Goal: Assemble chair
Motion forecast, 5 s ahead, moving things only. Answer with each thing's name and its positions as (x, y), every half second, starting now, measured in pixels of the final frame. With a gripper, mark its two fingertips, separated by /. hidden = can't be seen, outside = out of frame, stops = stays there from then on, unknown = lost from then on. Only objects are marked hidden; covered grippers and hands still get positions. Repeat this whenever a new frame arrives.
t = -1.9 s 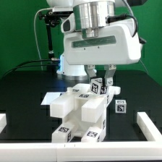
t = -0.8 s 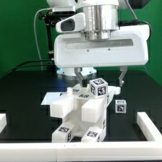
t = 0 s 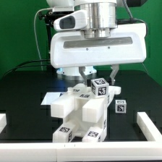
white chair assembly: (84, 112) (85, 112) (88, 112) (89, 112) (89, 112) (89, 112) (89, 112) (90, 112) stops
white tagged cube nut: (100, 88) (99, 88) (101, 88) (102, 88) (102, 88) (102, 88) (104, 88) (104, 88) (107, 88) stops
gripper: (90, 86)/(108, 85) (93, 86)/(106, 86) (95, 85)/(105, 86) (94, 85)/(111, 86) (88, 86)/(117, 86) (92, 87)/(117, 86) (97, 87)/(113, 87) (101, 86)/(111, 88) (101, 86)/(114, 89) (97, 88)/(125, 88) (95, 90)/(123, 87)

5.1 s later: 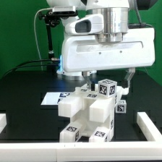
white chair assembly: (91, 112) (92, 112) (93, 113) (94, 113) (94, 113) (94, 113) (97, 113) (100, 114) stops
white tagged cube nut: (107, 88) (108, 88) (109, 88) (110, 88) (111, 88) (111, 88) (112, 88) (114, 88) stops
gripper: (94, 90)/(122, 87) (99, 89)/(117, 88) (100, 88)/(116, 89) (104, 88)/(116, 91) (99, 90)/(128, 90) (98, 91)/(127, 92) (109, 90)/(119, 92) (115, 90)/(121, 93) (106, 91)/(121, 93) (99, 92)/(128, 92) (101, 93)/(125, 91)

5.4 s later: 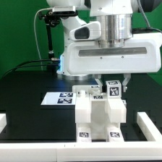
white chair assembly: (99, 114) (98, 114) (97, 114) (97, 114) (97, 114) (97, 114) (97, 114) (95, 114) (93, 114) stops
white tagged cube nut: (114, 89) (111, 89) (112, 89) (112, 89) (112, 89) (112, 89) (112, 90) (110, 90) (108, 90) stops
gripper: (107, 92)/(119, 92) (109, 91)/(120, 93) (113, 91)/(120, 94) (102, 90)/(128, 93) (96, 88)/(124, 87) (97, 91)/(125, 88) (105, 90)/(118, 89) (102, 90)/(114, 90) (106, 89)/(113, 91) (94, 90)/(119, 91) (93, 92)/(122, 90)

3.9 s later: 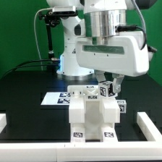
gripper: (105, 89)/(114, 91) (98, 89)/(117, 92) (94, 92)/(123, 90) (96, 93)/(119, 90) (101, 92)/(114, 92) (101, 92)/(112, 93) (104, 91)/(111, 93) (108, 91)/(109, 94) (108, 91)/(110, 95) (108, 91)/(127, 94) (95, 89)/(124, 89)

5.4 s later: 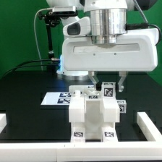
white chair assembly: (94, 114) (96, 114) (97, 113) (99, 113) (101, 113) stops
white tagged cube nut: (109, 90) (110, 90) (113, 90) (115, 90) (117, 90) stops
gripper: (99, 90)/(119, 91) (103, 90)/(114, 92) (105, 89)/(110, 92) (111, 88)/(111, 92) (115, 88)/(114, 92) (116, 87)/(114, 95) (126, 66)/(128, 71) (127, 66)/(131, 71) (132, 59)/(140, 63) (130, 62)/(147, 64) (131, 62)/(155, 63)

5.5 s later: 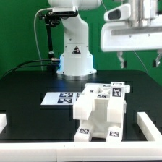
white tagged cube nut: (121, 106) (121, 106) (121, 106) (121, 106) (121, 106) (120, 106) (120, 106) (121, 92) (114, 64) (103, 55) (95, 59)
gripper: (127, 68)/(152, 67) (119, 78)/(143, 78) (109, 91)/(131, 91) (111, 100)/(133, 102) (110, 103)/(133, 105) (112, 104)/(130, 106) (116, 105)/(126, 106) (116, 104)/(126, 105) (114, 60)/(124, 60) (97, 48)/(109, 47) (86, 60)/(98, 59)

